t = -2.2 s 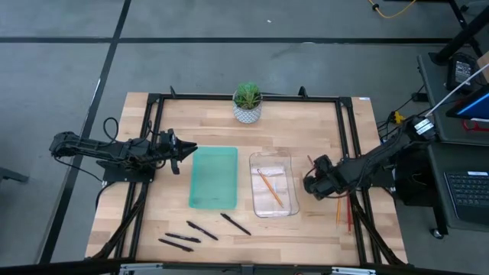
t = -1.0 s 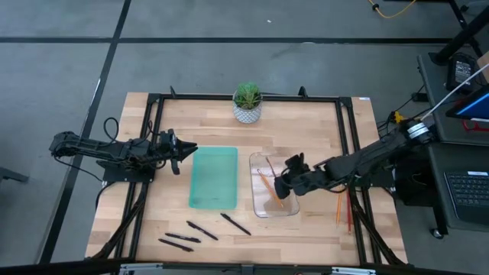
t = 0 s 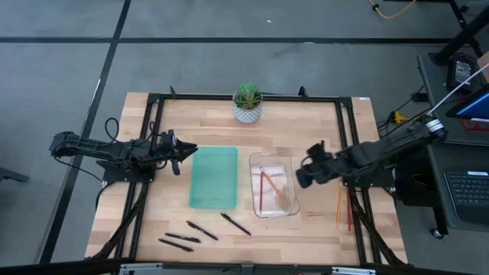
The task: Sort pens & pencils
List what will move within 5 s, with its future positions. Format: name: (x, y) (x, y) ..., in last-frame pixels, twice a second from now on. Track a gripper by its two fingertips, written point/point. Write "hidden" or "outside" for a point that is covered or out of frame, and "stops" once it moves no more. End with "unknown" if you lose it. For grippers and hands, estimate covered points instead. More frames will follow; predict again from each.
orange pencil: (338, 205) (338, 205) hidden hidden hidden hidden hidden hidden (328, 202) stops
robot's right gripper: (297, 172)/(303, 168) (324, 189)/(330, 186) (337, 200)/(345, 197) (336, 203)/(344, 201) (331, 206)/(338, 203) (324, 206)/(331, 203) (316, 206)/(324, 204) stops

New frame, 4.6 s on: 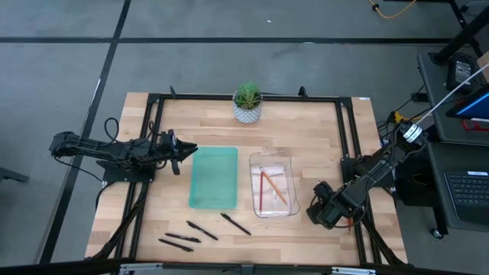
orange pencil: (274, 186) (274, 186) (274, 186) (274, 186) (274, 186) (274, 186) (274, 186) (267, 192) stops
orange pencil: (328, 201) (327, 200) (325, 197) (320, 188) (311, 176) (301, 170) (289, 176) (275, 184) stops
robot's right gripper: (318, 207)/(324, 203) (320, 206)/(325, 204) (322, 203)/(323, 203) (321, 192)/(321, 192) (311, 177)/(311, 176) (305, 173)/(305, 173) (290, 178)/(290, 178) (278, 186)/(278, 186) (283, 181)/(284, 181) (325, 185)/(325, 185) (345, 212)/(345, 212)

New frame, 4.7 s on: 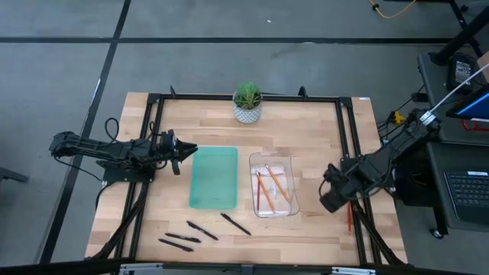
red pencil: (349, 211) hidden hidden hidden hidden hidden hidden hidden hidden (337, 204) (337, 202)
robot's right gripper: (334, 198)/(334, 198) (352, 223)/(352, 223) (353, 226)/(353, 226) (353, 226)/(353, 226) (343, 221)/(343, 221) (340, 216)/(340, 216) (348, 208)/(348, 207) (344, 200)/(344, 200) (336, 193)/(336, 193) (334, 193)/(334, 193) (340, 203)/(341, 202)

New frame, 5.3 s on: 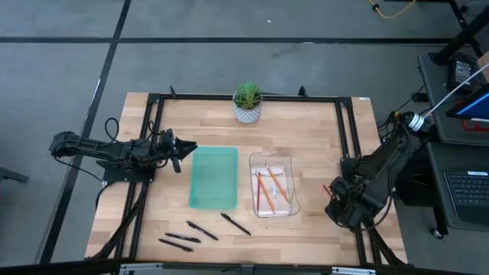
red pencil: (337, 202) hidden hidden hidden (331, 198) (328, 197) (323, 196) stops
robot's right gripper: (336, 202)/(343, 196) (329, 204)/(337, 197) (330, 201)/(336, 196) (332, 197)/(332, 197) (331, 197)/(332, 197) (324, 191)/(325, 191) (324, 190)/(324, 190) (320, 195)/(326, 191) (320, 202)/(328, 195) (323, 199)/(327, 196) (324, 197)/(324, 197)

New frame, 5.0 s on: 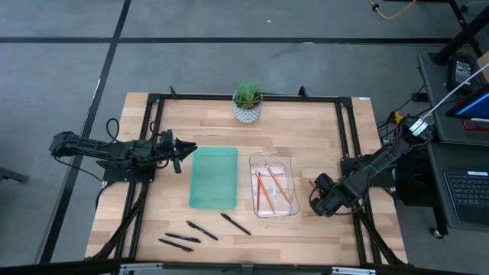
red pencil: (323, 196) (320, 188) (312, 190) stops
robot's right gripper: (324, 197)/(325, 197) (321, 190)/(321, 189) (320, 184)/(320, 184) (312, 190)/(317, 187) (309, 198)/(316, 191) (317, 197)/(323, 190) (314, 196)/(320, 188) (315, 196)/(321, 190) (315, 195)/(319, 190) (316, 193)/(317, 192) (317, 192)/(318, 191)

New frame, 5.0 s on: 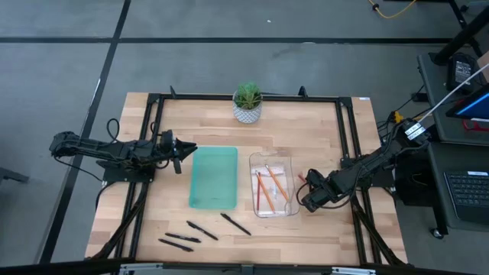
red pencil: (314, 189) hidden hidden hidden (330, 171) (330, 171) (328, 174) (324, 176) (318, 177) (313, 177) (309, 176)
robot's right gripper: (318, 192)/(318, 191) (322, 183)/(322, 183) (322, 174)/(322, 174) (323, 166)/(332, 163) (320, 167)/(330, 165) (319, 169)/(329, 167) (320, 174)/(329, 173) (319, 174)/(323, 173) (319, 173)/(320, 173) (316, 168)/(317, 168) (315, 164)/(315, 164)

